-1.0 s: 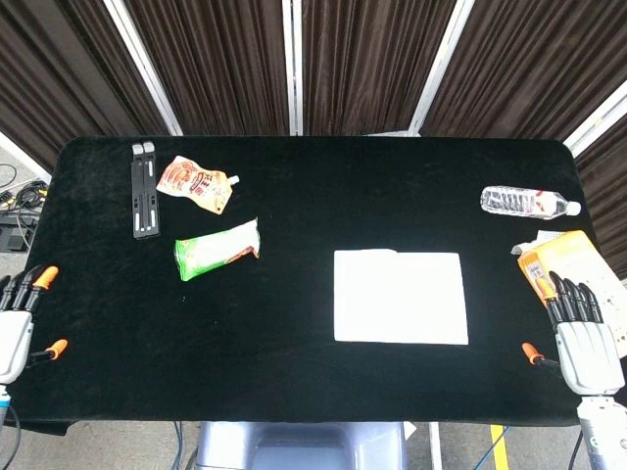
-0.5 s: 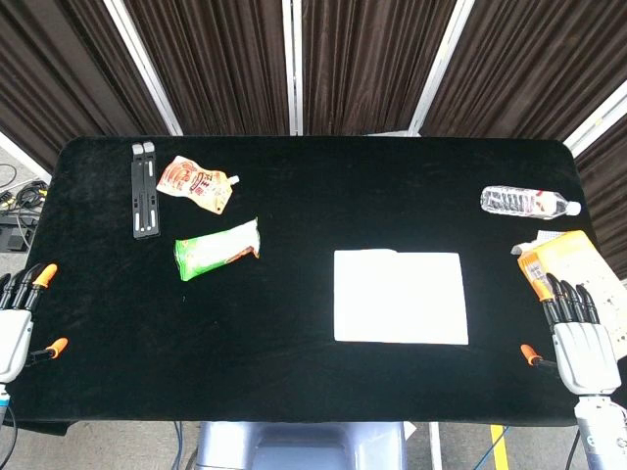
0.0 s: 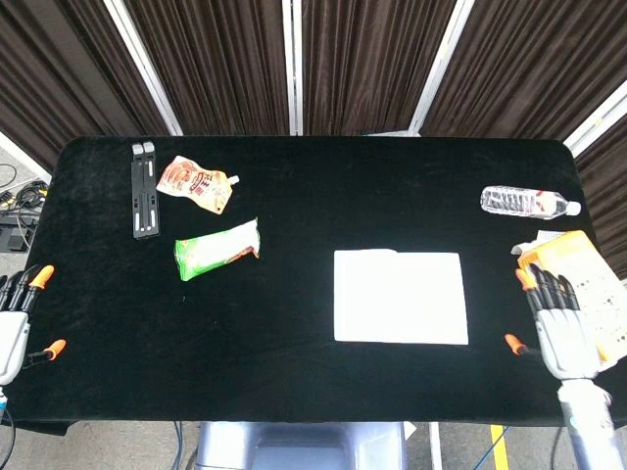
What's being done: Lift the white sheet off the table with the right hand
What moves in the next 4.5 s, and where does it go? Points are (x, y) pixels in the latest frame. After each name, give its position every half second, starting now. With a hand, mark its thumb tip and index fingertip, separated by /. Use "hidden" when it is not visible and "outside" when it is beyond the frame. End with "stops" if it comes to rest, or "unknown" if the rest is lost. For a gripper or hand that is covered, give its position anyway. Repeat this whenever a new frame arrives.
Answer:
notebook with white pages: (400, 297) (400, 297) (400, 297) (400, 297) (400, 297) (405, 284) (425, 277) (434, 279) (439, 283) (442, 286)
left robot hand: (63, 342)/(51, 267) (60, 340)/(46, 266) (53, 340)/(36, 265) (46, 338)/(25, 263) (43, 335)/(18, 261) (44, 334)/(18, 260) (46, 333)/(19, 259) (51, 334)/(27, 260) (56, 334)/(36, 262) (60, 335)/(42, 262)
right robot hand: (507, 336)/(518, 271) (419, 338)/(422, 273) (373, 343)/(373, 282) (361, 344)/(361, 285) (361, 342)/(362, 284) (366, 317)/(369, 269) (400, 298)/(412, 254) (441, 306)/(452, 257) (482, 320)/(489, 264) (506, 328)/(511, 268)

